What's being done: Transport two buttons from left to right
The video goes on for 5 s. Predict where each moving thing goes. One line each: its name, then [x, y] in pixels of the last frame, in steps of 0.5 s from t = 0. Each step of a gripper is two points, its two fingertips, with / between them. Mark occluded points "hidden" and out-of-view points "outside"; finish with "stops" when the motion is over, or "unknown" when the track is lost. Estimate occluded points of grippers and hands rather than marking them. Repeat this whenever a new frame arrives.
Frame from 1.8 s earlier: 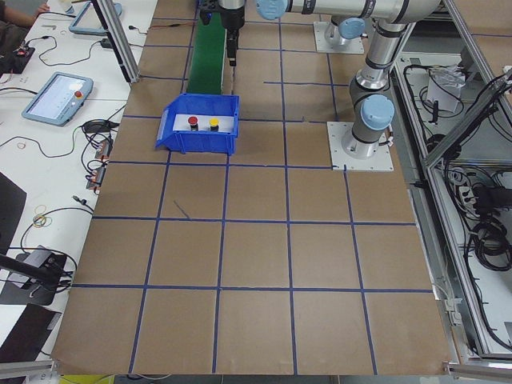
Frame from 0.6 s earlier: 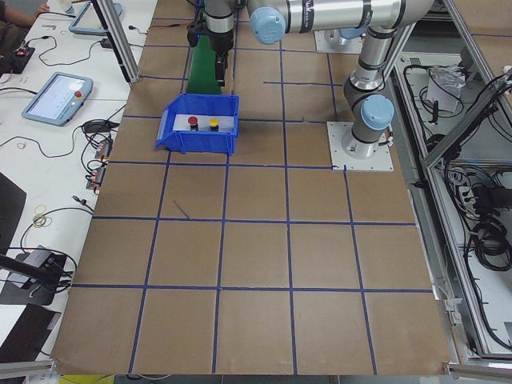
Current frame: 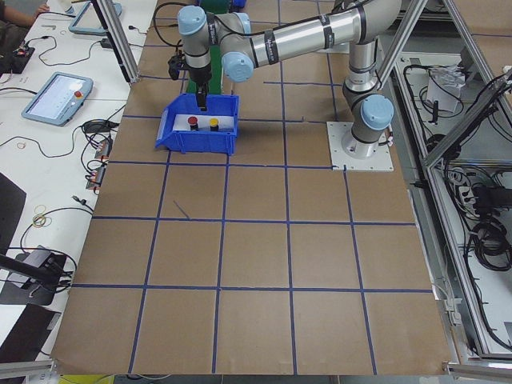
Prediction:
yellow push button: [214, 125] [214, 125] [214, 125] [214, 125] [214, 125] [214, 122] [214, 118] [213, 109] [209, 92] [206, 74] [203, 72]
robot's left gripper: [205, 110]/[207, 93] [213, 122]/[213, 104] [217, 126]/[216, 109] [216, 129]/[215, 112] [216, 131]/[215, 114] [215, 130]/[214, 117] [213, 125]/[213, 118] [219, 102]/[219, 94] [220, 71]/[219, 64] [206, 65]/[205, 58] [205, 72]/[204, 65]

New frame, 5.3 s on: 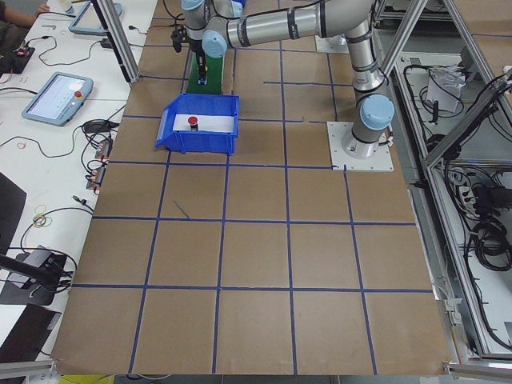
yellow push button: [202, 75] [202, 76] [201, 76] [201, 75] [202, 71] [202, 66] [202, 65] [202, 63] [203, 61] stops
robot's left gripper: [203, 75]/[203, 68] [200, 78]/[200, 71] [199, 77]/[199, 70] [200, 79]/[198, 68] [199, 77]/[198, 60] [199, 72]/[199, 56] [206, 73]/[208, 57] [221, 78]/[221, 62] [226, 81]/[226, 65] stops

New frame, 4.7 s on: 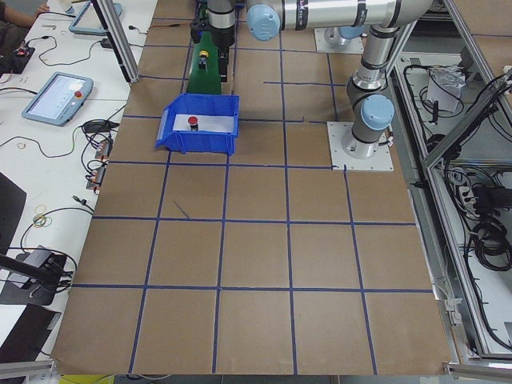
yellow push button: [203, 59] [203, 57] [203, 55] [204, 54] [204, 52] [204, 51] [204, 50] hidden hidden hidden [206, 43]
robot's left gripper: [224, 82]/[225, 66] [223, 83]/[225, 67] [223, 83]/[225, 68] [221, 84]/[224, 68] [212, 84]/[215, 68] [213, 85]/[216, 69] [182, 95]/[188, 79] [183, 117]/[188, 100] [186, 123]/[190, 107] [187, 125]/[192, 109] [189, 128]/[194, 112]

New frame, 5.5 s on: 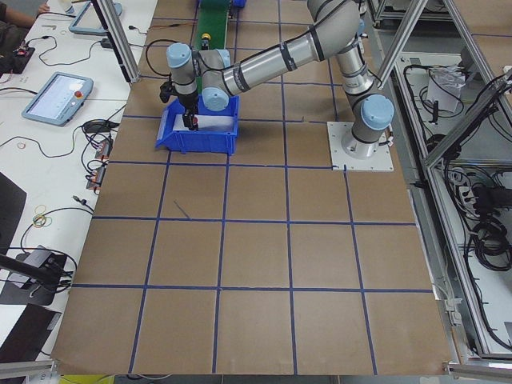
red push button: [193, 123] [191, 121] [192, 113] [195, 91] [198, 73] [199, 75] [200, 77] [201, 76] [201, 73] [202, 70] [202, 67]
robot's left gripper: [192, 129]/[196, 114] [191, 125]/[193, 118] [192, 103]/[194, 96] [202, 67]/[202, 60] [198, 75]/[198, 68] [200, 78]/[200, 71] [198, 80]/[198, 70] [196, 77]/[196, 61] [199, 78]/[202, 63] [208, 80]/[210, 65] [213, 86]/[215, 70]

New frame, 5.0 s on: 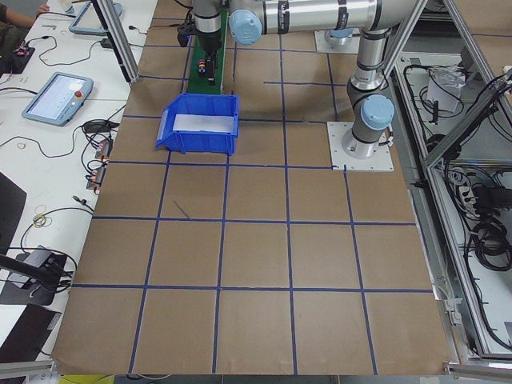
red push button: [202, 67] [202, 66] [202, 64] [203, 62] [203, 60] [203, 58] [203, 57] [203, 55] [204, 53] stops
robot's left gripper: [213, 86]/[215, 70] [212, 87]/[215, 71] [215, 90]/[218, 75] [218, 92]/[221, 78] [218, 93]/[221, 78] [220, 93]/[223, 78] [225, 90]/[227, 75] [228, 88]/[231, 74] [234, 93]/[237, 78] [232, 93]/[233, 78] [232, 91]/[233, 76]
robot's right gripper: outside outside outside outside/[198, 0] [215, 3]/[199, 4] [216, 3]/[199, 3] [215, 4]/[199, 4] [216, 6]/[200, 6] [218, 9]/[202, 9] stops

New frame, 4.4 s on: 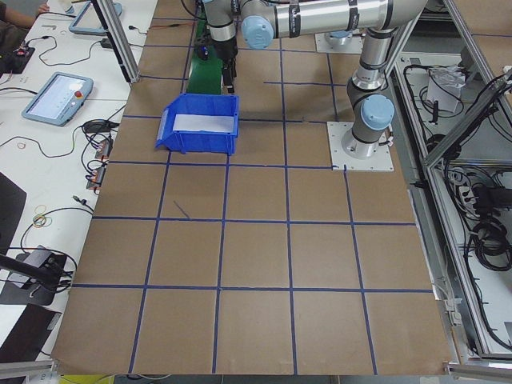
red push button: [204, 52] [204, 50] [205, 49] [205, 47] [205, 45] [206, 43] [206, 42] [206, 40] [206, 38] stops
robot's left gripper: [232, 93]/[234, 79] [232, 92]/[233, 77] [232, 88]/[231, 72] [233, 91]/[231, 74] [238, 93]/[237, 77] [240, 95]/[239, 79] [243, 94]/[242, 79] [243, 94]/[241, 79] [235, 94]/[234, 79] stops
robot's right gripper: [219, 11]/[203, 11] [219, 12]/[203, 11] [213, 12]/[206, 11] outside outside outside outside outside outside outside [218, 1]/outside

